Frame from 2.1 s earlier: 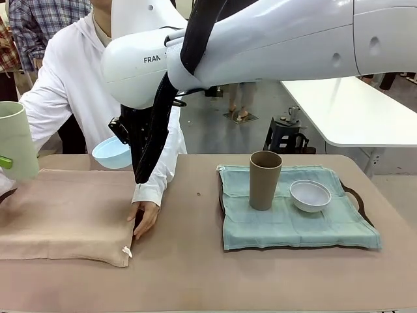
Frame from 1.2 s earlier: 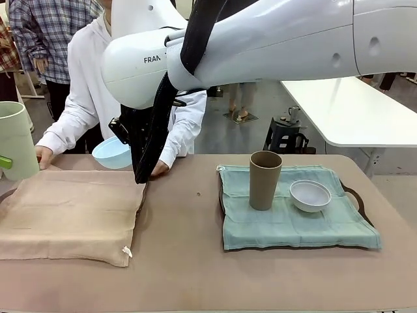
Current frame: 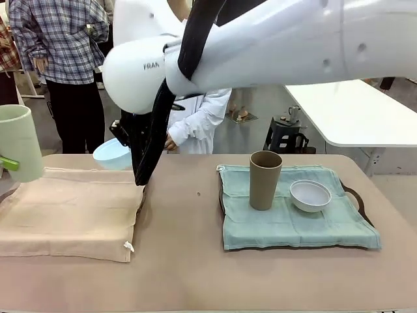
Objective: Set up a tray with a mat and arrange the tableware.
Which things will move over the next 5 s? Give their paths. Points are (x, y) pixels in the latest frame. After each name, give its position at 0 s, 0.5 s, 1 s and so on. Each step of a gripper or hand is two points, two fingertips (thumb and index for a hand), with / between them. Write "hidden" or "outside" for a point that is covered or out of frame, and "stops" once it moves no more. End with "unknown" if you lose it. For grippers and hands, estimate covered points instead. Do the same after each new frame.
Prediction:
light green cup: (18, 143) (43, 159) (50, 164) (61, 171) (65, 175) stops
light blue bowl: (115, 154) (113, 177) (111, 180) (113, 187) (114, 189) stops
hand on the left: (158, 145)/(162, 151) (163, 149)/(166, 154) (160, 151)/(163, 156) (160, 152)/(163, 157) (160, 153)/(163, 158) (163, 152)/(167, 157) (169, 149)/(174, 155) (175, 147)/(179, 154) (176, 147)/(180, 154) stops
hand on the right: (164, 140)/(164, 147) (162, 147)/(158, 152) (160, 150)/(156, 155) (160, 152)/(156, 157) (160, 152)/(156, 157) (163, 151)/(159, 156) (169, 148)/(165, 155) (173, 145)/(170, 154) (174, 145)/(170, 154) stops
robot's left gripper: (17, 167)/(34, 151) (50, 180)/(62, 166) (54, 183)/(66, 169) (65, 188)/(76, 173) (70, 195)/(80, 181) (66, 194)/(78, 178) (44, 191)/(58, 174) (9, 175)/(21, 161) outside outside outside
robot's right gripper: (140, 159)/(137, 159) (132, 185)/(130, 185) (132, 185)/(129, 184) (133, 191)/(130, 191) (133, 195)/(130, 194) (136, 194)/(125, 191) (146, 184)/(125, 182) (161, 167)/(127, 164) (182, 150)/(144, 144) (192, 152)/(151, 150) (190, 150)/(150, 147)

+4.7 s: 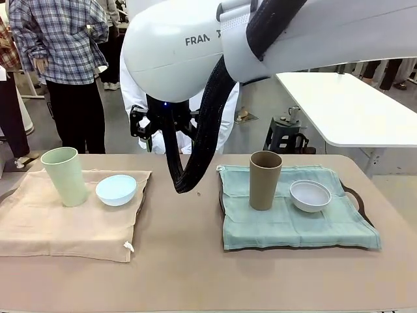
robot's right gripper: (192, 151)/(151, 148) (190, 150)/(150, 147) (190, 150)/(150, 147) (190, 150)/(150, 146) (227, 152)/(187, 142) (306, 177)/(264, 157) (313, 166)/(275, 144) (383, 161)/(347, 141) (396, 168)/(359, 148) outside/(408, 141) outside

